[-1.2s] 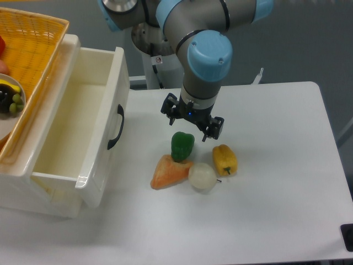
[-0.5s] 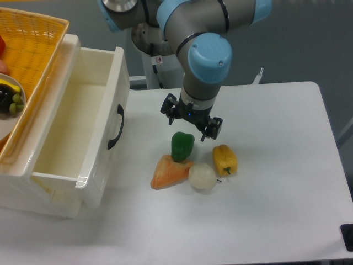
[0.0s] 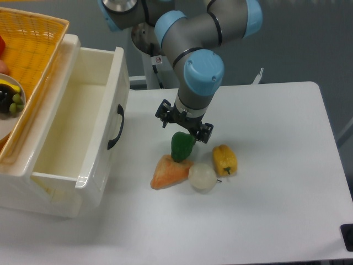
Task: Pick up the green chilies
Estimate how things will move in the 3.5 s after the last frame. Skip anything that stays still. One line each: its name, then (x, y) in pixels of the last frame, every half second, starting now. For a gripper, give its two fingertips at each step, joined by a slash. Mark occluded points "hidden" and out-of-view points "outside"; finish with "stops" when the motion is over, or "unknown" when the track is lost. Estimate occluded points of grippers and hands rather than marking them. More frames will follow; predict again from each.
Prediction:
gripper: (193, 141)/(165, 126) (190, 146)/(163, 131) (191, 147)/(165, 133) (194, 153)/(169, 139) (194, 153)/(170, 138) (193, 154)/(170, 140) (189, 152)/(174, 144) (186, 150)/(178, 146)

